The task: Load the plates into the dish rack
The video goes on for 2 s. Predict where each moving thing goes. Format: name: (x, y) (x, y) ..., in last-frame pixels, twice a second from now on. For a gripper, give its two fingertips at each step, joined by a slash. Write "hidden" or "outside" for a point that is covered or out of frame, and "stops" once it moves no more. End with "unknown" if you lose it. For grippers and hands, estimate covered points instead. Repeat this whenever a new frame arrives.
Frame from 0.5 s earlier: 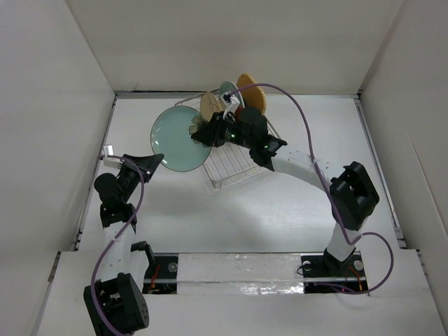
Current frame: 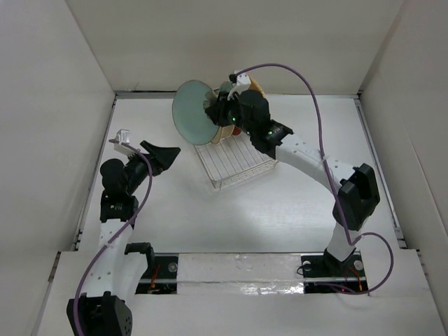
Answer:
large green plate with flower pattern: (195, 113) (201, 110) (201, 114) (200, 122) (200, 123)
robot's left gripper: (168, 152)/(178, 148) (190, 162)/(192, 162) (174, 161)/(182, 162) (173, 161)/(182, 162) (168, 161)/(183, 162)
robot's right gripper: (207, 108)/(209, 108) (212, 90)/(215, 90) (208, 106)/(210, 105) (203, 119)/(206, 118) (194, 114)/(216, 108)

